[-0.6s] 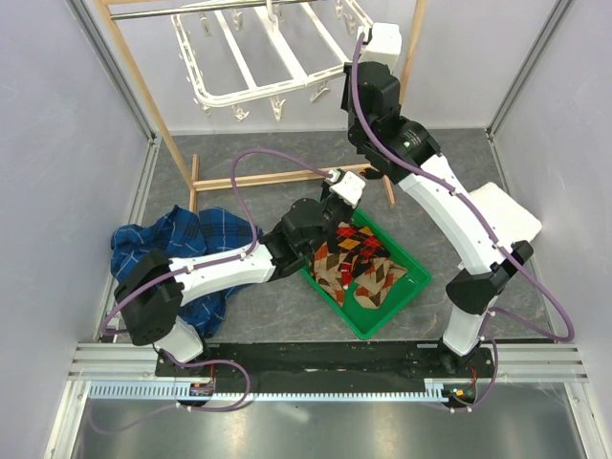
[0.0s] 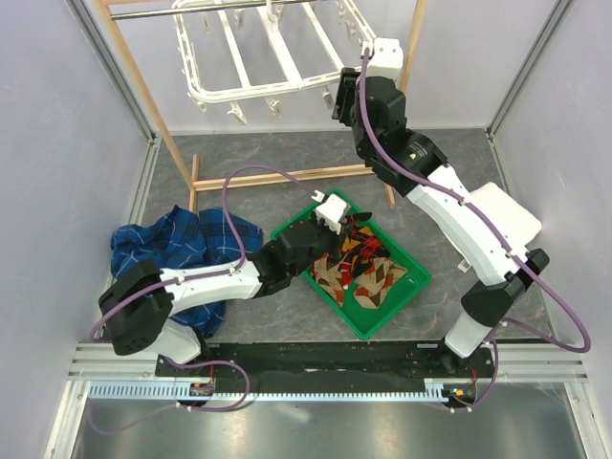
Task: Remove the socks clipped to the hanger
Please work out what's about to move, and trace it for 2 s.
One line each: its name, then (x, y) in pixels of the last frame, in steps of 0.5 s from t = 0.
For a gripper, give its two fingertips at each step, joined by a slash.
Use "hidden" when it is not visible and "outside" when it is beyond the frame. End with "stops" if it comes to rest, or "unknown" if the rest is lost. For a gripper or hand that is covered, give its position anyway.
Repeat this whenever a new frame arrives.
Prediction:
red and black argyle sock: (344, 229) (335, 250) (340, 257) (342, 262) (342, 262)
robot's left gripper: (352, 225)/(352, 225) (345, 259)/(353, 264) (337, 244)/(362, 260) (293, 229)/(318, 250) (267, 235)/(291, 254)
robot's right gripper: (342, 91)/(365, 93) (353, 131)/(392, 134) (387, 194)/(423, 201) (395, 215)/(429, 219) (394, 225)/(425, 226)

